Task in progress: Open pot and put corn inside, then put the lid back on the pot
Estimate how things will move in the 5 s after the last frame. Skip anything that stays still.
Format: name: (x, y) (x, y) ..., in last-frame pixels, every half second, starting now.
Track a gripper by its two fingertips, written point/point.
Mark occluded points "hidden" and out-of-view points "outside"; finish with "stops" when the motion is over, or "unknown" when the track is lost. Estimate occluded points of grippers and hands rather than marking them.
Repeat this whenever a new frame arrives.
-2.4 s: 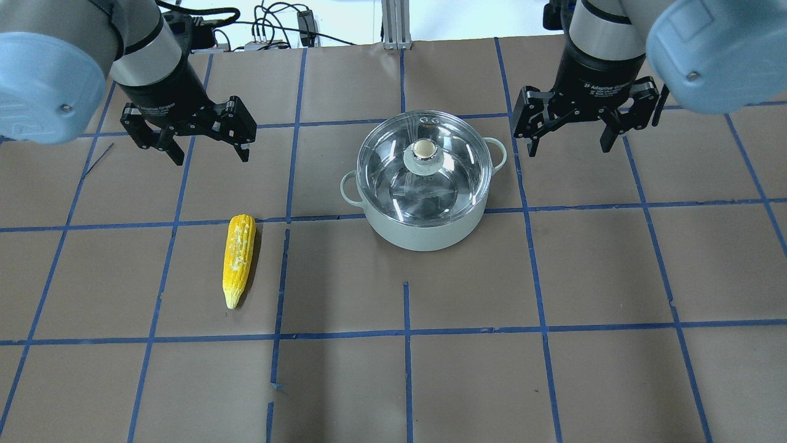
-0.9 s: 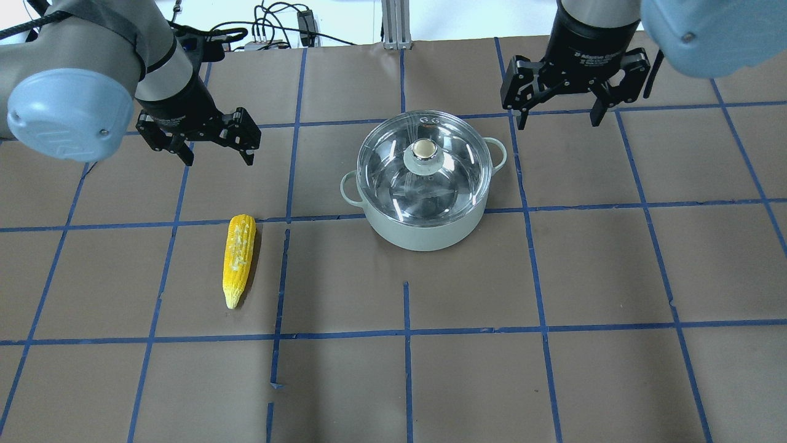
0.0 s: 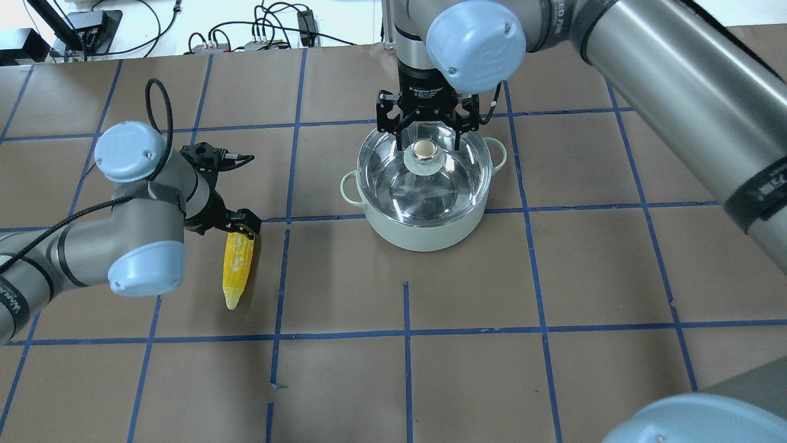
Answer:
glass pot lid: (424, 167) (424, 167) (424, 167) (423, 158) (477, 119) (576, 100) (617, 109) (623, 118) (623, 126) stops
yellow corn cob: (239, 260) (239, 260) (239, 260) (239, 260) (237, 260) (235, 258) (230, 253) (275, 232) (334, 205) (380, 182) (411, 162)
robot's left gripper: (205, 229)/(250, 232) (215, 241)/(258, 248) (215, 240)/(257, 246) (213, 239)/(252, 242) (218, 239)/(250, 241) (227, 239)/(244, 239) (223, 229)/(231, 227) (248, 197)/(257, 195) (317, 173)/(326, 171) (383, 148)/(392, 146) (406, 120)/(414, 118)
robot's right gripper: (403, 147)/(455, 147) (401, 153)/(442, 154) (402, 156)/(441, 157) (409, 143)/(436, 144) (439, 104)/(469, 103) (571, 83)/(597, 81) (614, 96)/(639, 93) (617, 118)/(641, 113) stops

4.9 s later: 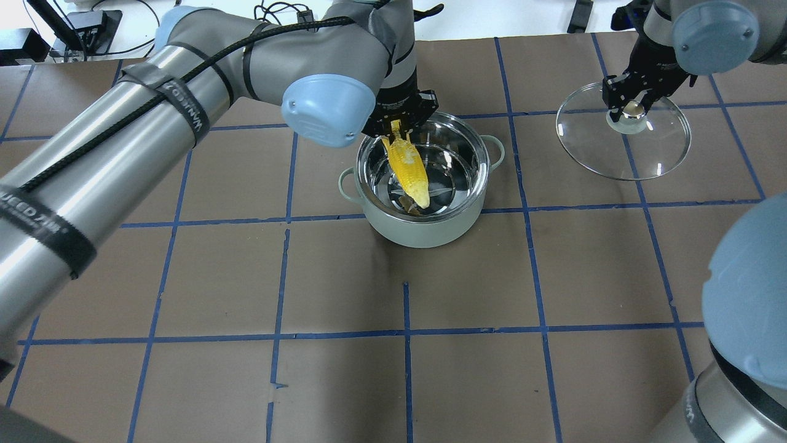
glass pot lid: (623, 129) (623, 129) (622, 127) (630, 108) (576, 93) (512, 112) (445, 147) (432, 150) (422, 156) (421, 160) (422, 162)
yellow corn cob: (407, 167) (423, 145) (415, 176) stops
robot's left gripper: (403, 125)/(411, 122) (405, 120)/(421, 115) (386, 127)/(430, 118) (342, 111)/(389, 114) (245, 121)/(293, 127) (168, 153)/(222, 153) (154, 158)/(211, 159) (157, 160)/(213, 160) (166, 167)/(222, 168) (199, 180)/(257, 183) (208, 186)/(266, 189)
robot's right gripper: (615, 121)/(640, 116) (615, 121)/(640, 116) (613, 121)/(638, 116) (621, 99)/(648, 93) (565, 76)/(595, 70) (462, 106)/(492, 102) (433, 132)/(462, 130) (412, 141)/(440, 139) (409, 142)/(436, 139) (408, 145)/(435, 143) (409, 148)/(435, 146)

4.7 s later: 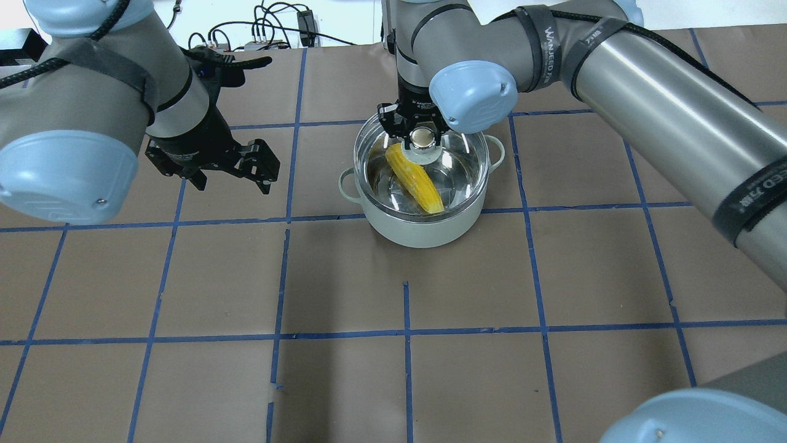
robot's right gripper: (408, 147)/(435, 144) (409, 149)/(435, 147) (409, 151)/(436, 148) (409, 153)/(436, 150) (410, 152)/(437, 149) (409, 153)/(436, 150) (406, 152)/(441, 148) (404, 141)/(445, 137) (400, 132)/(438, 129) (400, 133)/(439, 130) (422, 111)/(464, 106)

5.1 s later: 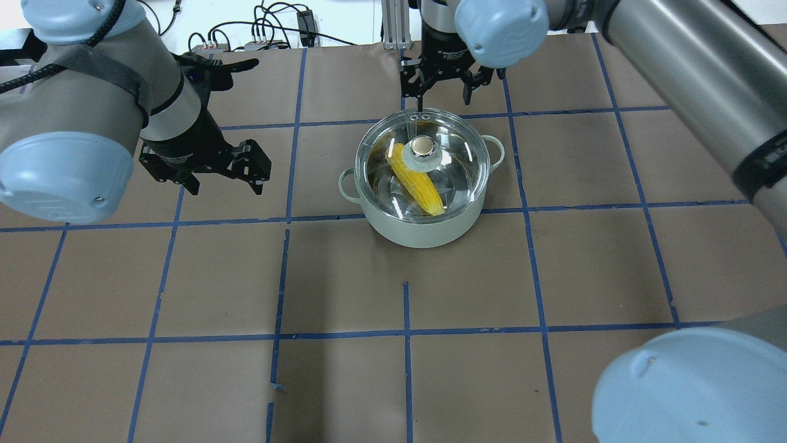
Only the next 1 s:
robot's right gripper: (452, 109)/(497, 102) (544, 144)/(605, 131) (545, 151)/(608, 140)

